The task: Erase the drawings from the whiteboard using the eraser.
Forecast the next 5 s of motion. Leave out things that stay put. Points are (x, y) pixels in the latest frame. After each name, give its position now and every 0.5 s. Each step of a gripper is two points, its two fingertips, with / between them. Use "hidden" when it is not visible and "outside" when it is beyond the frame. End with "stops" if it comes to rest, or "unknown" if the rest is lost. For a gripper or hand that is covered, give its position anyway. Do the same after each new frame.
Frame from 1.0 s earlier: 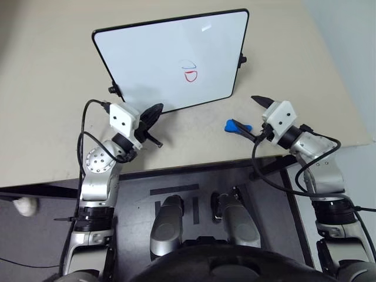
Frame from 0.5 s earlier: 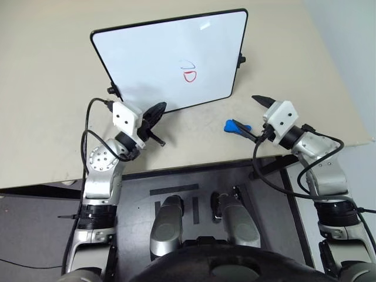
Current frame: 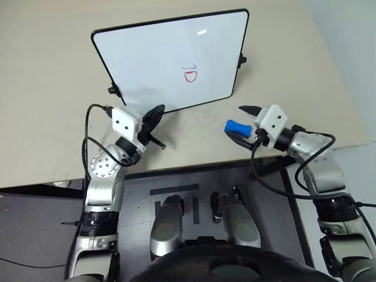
blue bone-shaped eraser: (238, 128) (238, 128) (238, 128) (238, 128) (238, 127) (237, 127) (212, 78) (194, 69) (192, 80) (197, 62) (196, 77)
right gripper: (239, 107)/(224, 131) (238, 119)/(226, 142) (237, 121)/(225, 145) (237, 124)/(225, 147) (237, 124)/(227, 142) (235, 126)/(232, 133) (211, 79)/(208, 84) (192, 70)/(190, 74) (191, 80)/(189, 85) (196, 63)/(193, 67) (195, 77)/(193, 82)

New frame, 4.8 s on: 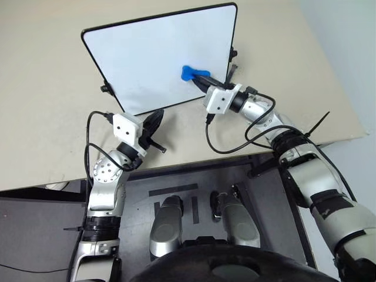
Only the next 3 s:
blue bone-shaped eraser: (195, 74) (198, 81) (187, 46) (182, 45) (178, 43) (221, 104) (239, 127)
right gripper: (194, 75)/(192, 79) (197, 82)/(194, 86) (186, 49)/(183, 53) (180, 47)/(178, 52) (176, 46)/(174, 51) (219, 105)/(217, 109) (238, 126)/(234, 133)

